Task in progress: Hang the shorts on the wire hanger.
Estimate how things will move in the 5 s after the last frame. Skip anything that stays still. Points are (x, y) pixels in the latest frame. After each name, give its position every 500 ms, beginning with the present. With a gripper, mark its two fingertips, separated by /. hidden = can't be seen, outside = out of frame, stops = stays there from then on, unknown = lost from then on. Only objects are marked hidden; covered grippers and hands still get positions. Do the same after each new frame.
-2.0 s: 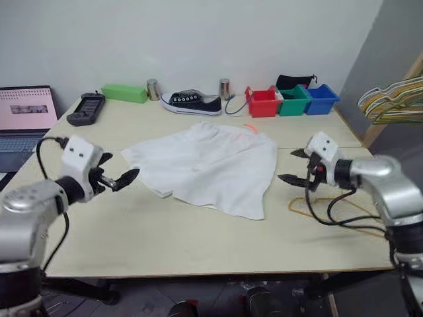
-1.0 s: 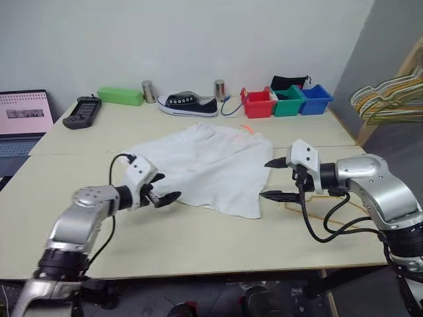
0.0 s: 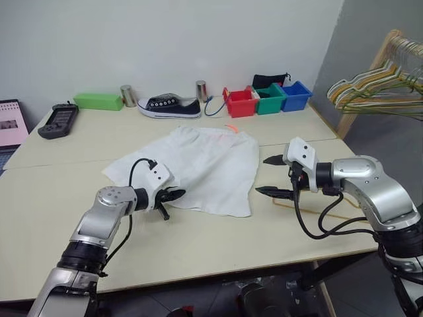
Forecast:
white shorts: (190, 168) (167, 176) (159, 177) (163, 176) (175, 174) (180, 174) (181, 174) (184, 174) (180, 184) (176, 185) (174, 185)
yellow wire hanger: (325, 202) (324, 202) (326, 202) (331, 205) (343, 213) (347, 216) (348, 216) (349, 217) (348, 217) (358, 224) (361, 225)
left gripper: (183, 190)/(186, 192) (148, 174)/(150, 177) (130, 168)/(133, 176) (116, 174)/(125, 193) (152, 180)/(167, 205) (166, 191)/(184, 214) (168, 189)/(185, 212) (166, 196)/(183, 220) (156, 212)/(170, 239) (151, 217)/(165, 245) (137, 218)/(153, 245)
right gripper: (262, 162)/(255, 189) (262, 158)/(255, 186) (255, 159)/(250, 187) (241, 162)/(241, 189) (234, 163)/(238, 187) (244, 168)/(251, 189) (237, 167)/(242, 185) (245, 177)/(247, 184) (232, 209)/(233, 213) (223, 211)/(224, 222) (222, 205)/(226, 226)

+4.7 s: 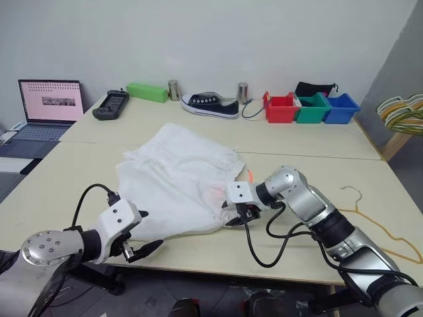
white shorts: (174, 184) (174, 185) (174, 186) (173, 185) (171, 185) (180, 186) (203, 189) (212, 204) (192, 111) (183, 114) (192, 154)
yellow wire hanger: (361, 225) (361, 225) (360, 225) (357, 226) (354, 226) (356, 227) (362, 229) (359, 225) (353, 216) (345, 213) (343, 213)
left gripper: (149, 213)/(163, 240) (130, 220)/(145, 247) (118, 221)/(133, 244) (119, 224)/(128, 239) (119, 228)/(124, 234) (129, 229)/(132, 232) (152, 228)/(155, 231) (157, 251)/(160, 256) (134, 74)/(136, 78) (137, 130)/(139, 133) (134, 194)/(135, 198)
right gripper: (221, 207)/(225, 225) (222, 205)/(227, 227) (222, 204)/(227, 228) (220, 206)/(224, 225) (217, 208)/(220, 221) (232, 217)/(233, 222) (262, 225)/(262, 230) (278, 247)/(278, 253) (246, 87)/(246, 92) (232, 115)/(233, 119) (239, 180)/(239, 185)

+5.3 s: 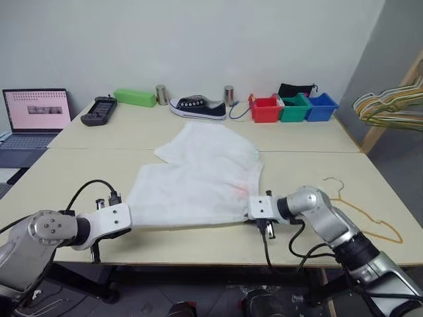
white shorts: (200, 180) (204, 192) (203, 196) (202, 200) (195, 202) (175, 209) (165, 213) (164, 213) (166, 213) (165, 213) (177, 210)
yellow wire hanger: (343, 213) (349, 217) (348, 216) (349, 216) (341, 212) (312, 196) (301, 194) (300, 192) (301, 188) (286, 174) (259, 118)
left gripper: (130, 223)/(132, 228) (132, 234)/(133, 238) (128, 244)/(129, 248) (126, 236)/(123, 261) (208, 188)/(213, 219) (259, 168)/(267, 199) (259, 169)/(267, 200) (256, 171)/(264, 201) (254, 171)/(262, 201) (230, 151)/(241, 178) (177, 115)/(193, 137)
right gripper: (245, 217)/(245, 221) (251, 243)/(250, 252) (251, 249)/(249, 258) (258, 233)/(267, 259) (307, 194)/(302, 217) (354, 188)/(341, 207) (359, 192)/(342, 204) (350, 194)/(337, 202) (339, 196)/(336, 199) (322, 177)/(321, 179) (301, 109)/(301, 113)

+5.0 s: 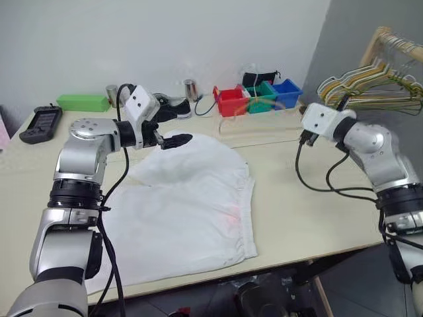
yellow wire hanger: (259, 118) (219, 109) (202, 108) (205, 110) (206, 107) (213, 135) (231, 139) (235, 139) (237, 135) (268, 152) (313, 195)
left gripper: (177, 115)/(193, 137) (172, 100)/(186, 124) (178, 125)/(186, 149) (184, 135)/(187, 145) (186, 137)/(188, 141) (180, 139)/(181, 143) (195, 137)/(197, 140) (199, 136)/(201, 139) (201, 128)/(202, 143) (188, 129)/(197, 158) (202, 182)/(214, 211)
right gripper: (301, 109)/(301, 113) (269, 94)/(268, 98) (256, 87)/(254, 90) (256, 90)/(254, 94) (261, 92)/(257, 103) (269, 99)/(258, 133) (269, 119)/(263, 141) (269, 131)/(267, 139) (270, 132)/(269, 136) (300, 167)/(299, 170) (334, 240)/(332, 242)

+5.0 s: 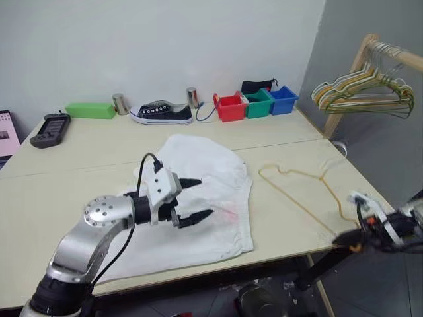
white shorts: (178, 207) (178, 207) (187, 205) (188, 203) (188, 201) (187, 204) (196, 200) (197, 195) (195, 195) (187, 197) (181, 198)
yellow wire hanger: (313, 195) (305, 230) (296, 223) (284, 214) (279, 203) (284, 204) (277, 188) (272, 161) (249, 150) (236, 143) (223, 140)
left gripper: (202, 182)/(214, 211) (198, 188)/(212, 217) (197, 186)/(210, 215) (198, 185)/(211, 214) (198, 186)/(211, 215) (201, 187)/(213, 216) (201, 184)/(214, 213) (194, 164)/(205, 194) (187, 88)/(194, 127) (200, 110)/(198, 144) (207, 124)/(198, 152)
right gripper: (334, 240)/(332, 242) (317, 285)/(316, 289) (306, 281)/(305, 283) (288, 264)/(287, 266) (278, 244)/(277, 247) (288, 248)/(288, 251) (278, 228)/(277, 231) (279, 205)/(278, 207) (276, 182)/(275, 184) (269, 167)/(269, 170) (262, 155)/(262, 158)

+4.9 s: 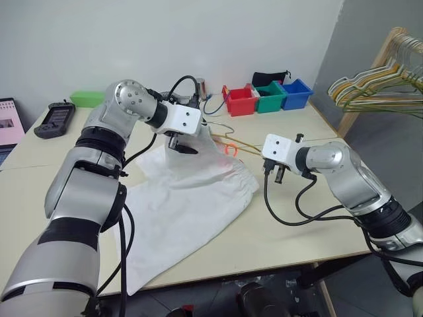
white shorts: (181, 198) (179, 198) (178, 197) (178, 197) (171, 203) (169, 203) (171, 201) (171, 200) (183, 202) (190, 203) (197, 201)
yellow wire hanger: (225, 140) (218, 141) (215, 140) (214, 138) (207, 151) (200, 147) (197, 144) (196, 144) (190, 155) (186, 166) (190, 170)
left gripper: (208, 124)/(198, 153) (203, 124)/(195, 152) (200, 133)/(195, 145) (198, 139)/(196, 143) (188, 156)/(188, 159) (181, 159)/(182, 162) (178, 158)/(179, 161) (177, 158)/(178, 161) (170, 169)/(171, 172) (163, 178)/(165, 180) (167, 178)/(168, 181)
right gripper: (263, 155)/(262, 158) (259, 155)/(258, 158) (258, 155)/(257, 158) (259, 151)/(258, 156) (271, 137)/(262, 155) (254, 175)/(240, 188) (239, 189)/(233, 193) (240, 184)/(238, 186) (248, 172)/(248, 175) (254, 164)/(253, 167) (255, 151)/(254, 155)

